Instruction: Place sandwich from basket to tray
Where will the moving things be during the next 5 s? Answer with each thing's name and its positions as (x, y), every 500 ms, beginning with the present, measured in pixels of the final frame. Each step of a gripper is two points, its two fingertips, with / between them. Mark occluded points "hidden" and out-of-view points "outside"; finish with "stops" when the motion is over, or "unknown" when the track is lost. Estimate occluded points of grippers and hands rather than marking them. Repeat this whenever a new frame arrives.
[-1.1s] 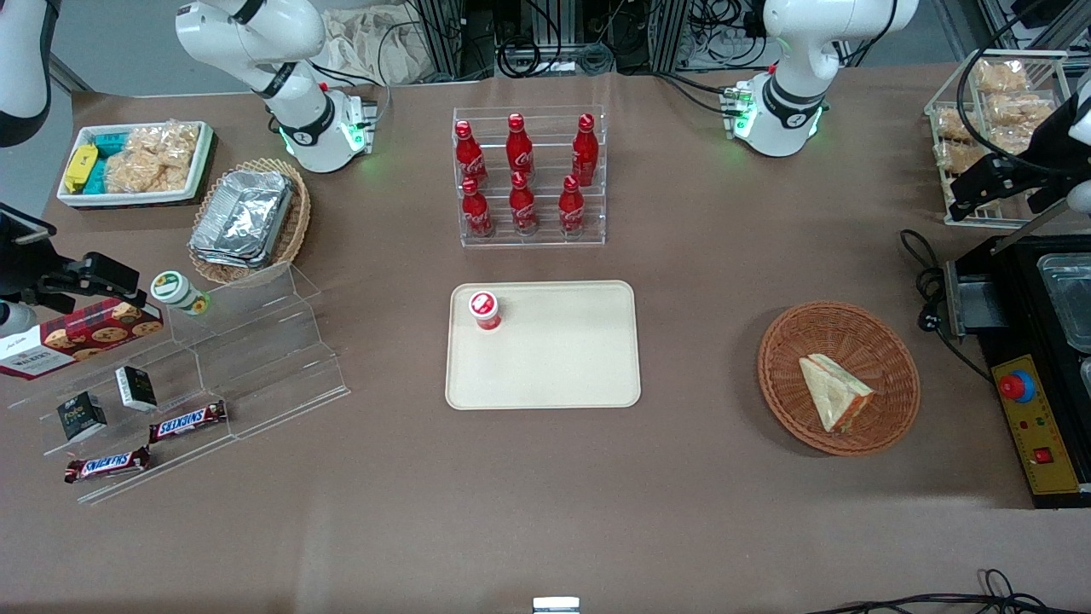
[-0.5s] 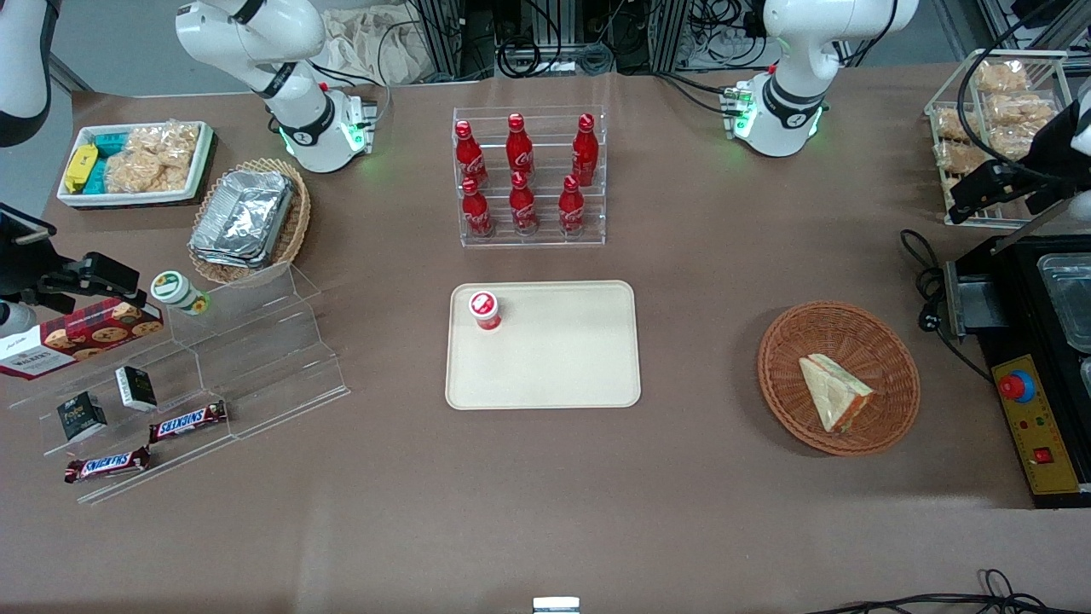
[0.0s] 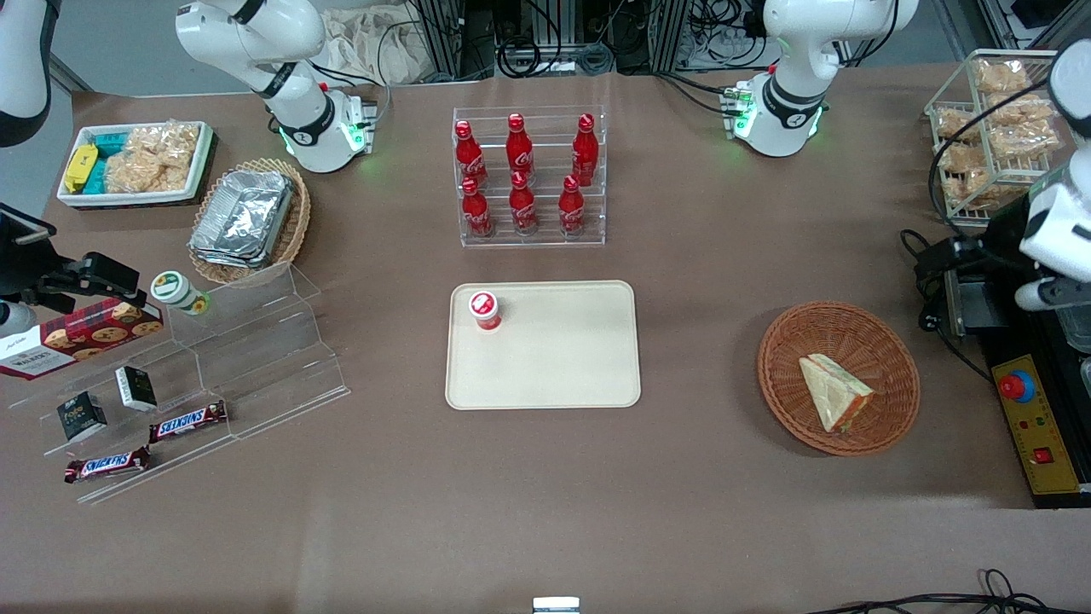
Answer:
triangular sandwich: (835, 391) (835, 391) (835, 391) (835, 391) (835, 390) (881, 357) (909, 267) (772, 224) (646, 276) (610, 335) (602, 349)
gripper: (923, 283)/(982, 274) (888, 351)/(937, 339) (855, 396)/(896, 382) (830, 412)/(868, 398) (830, 414)/(845, 409) (895, 379)/(904, 378) (926, 275)/(938, 274) (760, 218)/(771, 216) (641, 290)/(650, 288) (601, 355)/(609, 352) (591, 364)/(612, 356)

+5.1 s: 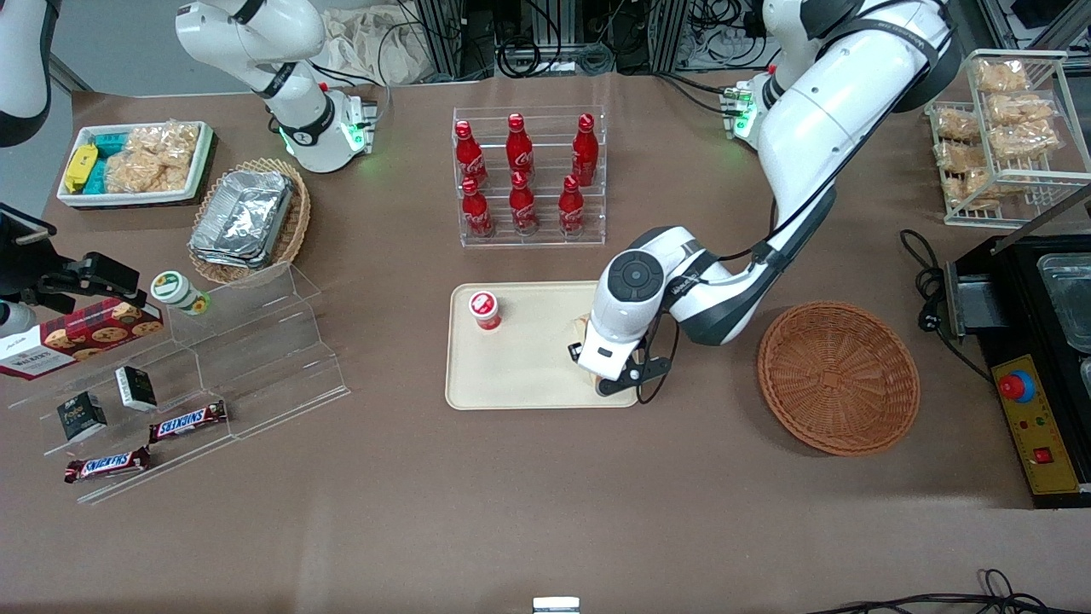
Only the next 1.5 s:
gripper: (589, 367)/(615, 357) (630, 373)/(675, 344) (729, 375)/(778, 346) (863, 337)/(923, 320)

